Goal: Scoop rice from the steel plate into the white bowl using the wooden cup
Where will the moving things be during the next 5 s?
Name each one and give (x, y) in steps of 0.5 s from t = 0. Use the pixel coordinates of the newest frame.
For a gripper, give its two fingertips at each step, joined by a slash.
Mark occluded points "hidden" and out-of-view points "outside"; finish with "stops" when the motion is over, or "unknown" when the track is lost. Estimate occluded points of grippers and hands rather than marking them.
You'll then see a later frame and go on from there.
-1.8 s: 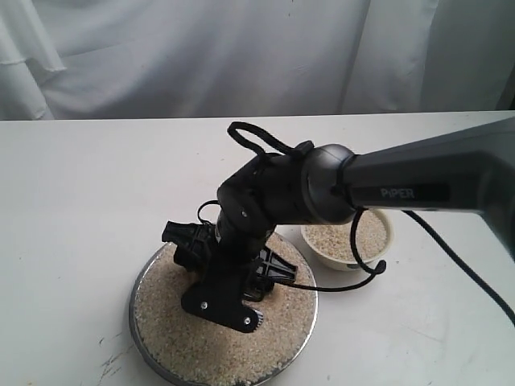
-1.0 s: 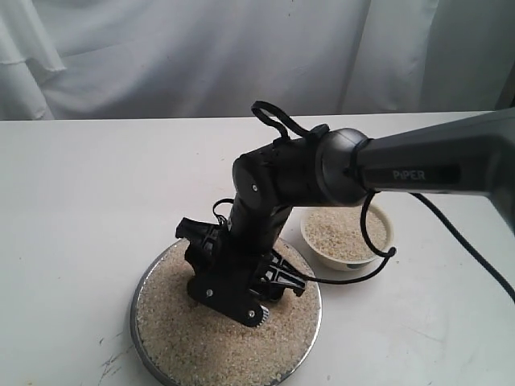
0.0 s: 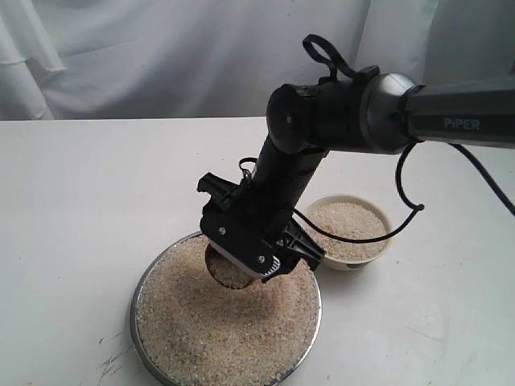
wooden cup: (235, 261) (250, 254) (287, 220) (330, 193) (355, 177) (361, 173) (364, 172) (363, 170) (361, 166) (357, 162) (347, 156)
robot's right gripper: (263, 276)/(217, 242) (286, 272)/(241, 234) (309, 254)/(271, 212) (357, 210)/(324, 171) (388, 194)/(350, 160) (392, 186)/(348, 158) (394, 182)/(347, 158) (395, 172)/(345, 152) (398, 162)/(346, 144) (397, 150)/(344, 136) (393, 137)/(339, 127)

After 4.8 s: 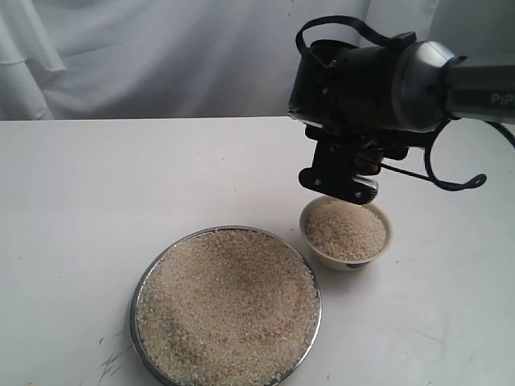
wooden cup: (354, 159) (337, 151) (320, 143) (327, 116) (370, 60) (411, 33) (424, 36) (388, 46) (401, 99) (404, 182) (398, 246)
robot's right gripper: (393, 141)/(340, 129) (398, 136)/(342, 129) (383, 166)/(335, 134) (305, 125)/(318, 78) (347, 77)/(381, 57) (367, 65)/(403, 46) (403, 16)/(450, 14) (353, 59)/(396, 50) (366, 92)/(405, 65) (354, 238)/(369, 185) (362, 277)/(373, 226)

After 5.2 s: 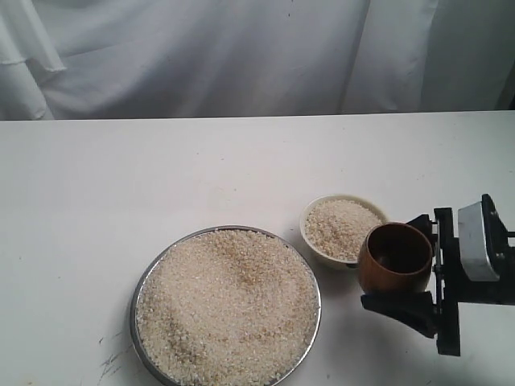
wooden cup: (395, 262) (399, 292) (401, 310) stops
robot's right gripper: (363, 297)/(370, 242) (379, 346)/(376, 284) (377, 350)/(373, 294) (378, 361)/(373, 285) (386, 326)/(380, 243) (365, 93)/(384, 62) outside outside outside outside outside

